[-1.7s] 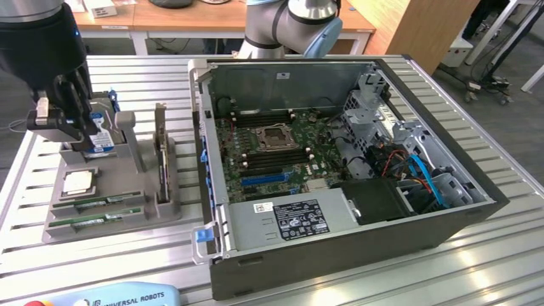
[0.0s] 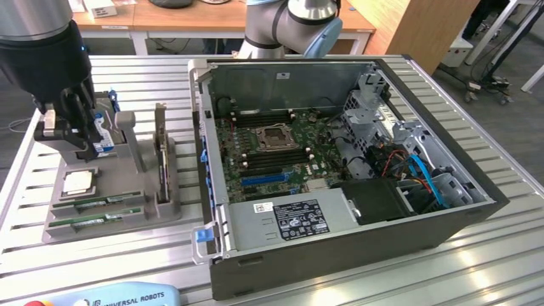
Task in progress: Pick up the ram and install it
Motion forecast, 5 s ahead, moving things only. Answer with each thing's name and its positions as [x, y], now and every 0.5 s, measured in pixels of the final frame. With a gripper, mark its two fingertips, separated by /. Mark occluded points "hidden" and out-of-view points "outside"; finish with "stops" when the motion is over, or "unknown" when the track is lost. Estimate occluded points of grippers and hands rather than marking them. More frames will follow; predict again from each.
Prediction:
black two-finger gripper: [75, 157]/[78, 149] [76, 160]/[80, 151] [78, 163]/[81, 154] [79, 165]/[82, 157] [81, 168]/[84, 160] [82, 171]/[85, 162] [83, 174]/[86, 165] [85, 177]/[87, 168] [86, 180]/[88, 171] [88, 183]/[90, 174] [88, 184]/[90, 176]

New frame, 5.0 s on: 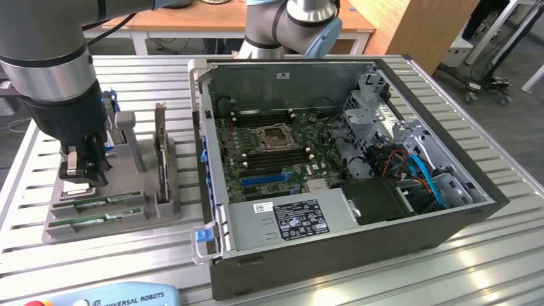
black two-finger gripper: [88, 184]/[90, 176] [89, 186]/[91, 177] [89, 188]/[91, 180] [88, 193]/[90, 184] [87, 198]/[89, 189] [86, 202]/[88, 193] [86, 204]/[88, 195] [86, 204]/[88, 196] [86, 204]/[89, 196] [88, 207]/[90, 198] [89, 209]/[92, 201]

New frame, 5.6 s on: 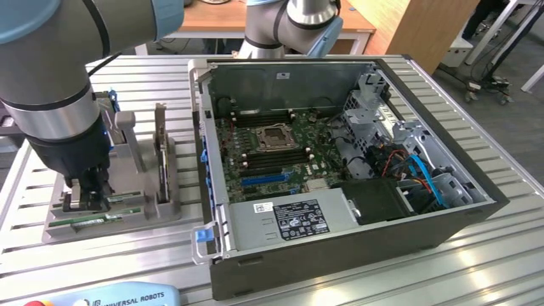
black two-finger gripper: [91, 212]/[94, 204] [92, 214]/[94, 206] [93, 216]/[95, 207] [94, 218]/[95, 209] [94, 219]/[96, 210] [95, 220]/[97, 212] stops

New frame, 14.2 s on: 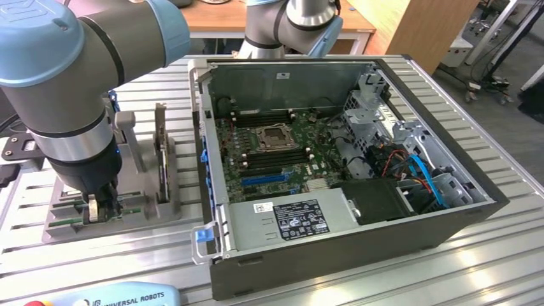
green RAM stick: [94, 219] [94, 218] [94, 217] [93, 215] [91, 211] [89, 208] [87, 204] [81, 196] [76, 188] [71, 181] [68, 174]
black two-finger gripper: [101, 218]/[102, 215] [100, 216]/[101, 214] [99, 215]/[100, 212] [98, 213]/[99, 210] [96, 209]/[97, 206] [94, 205]/[95, 203] [91, 201]/[92, 199] [86, 192]/[86, 190] [80, 183]/[81, 181] [76, 177]/[76, 174] [71, 169]/[72, 167]

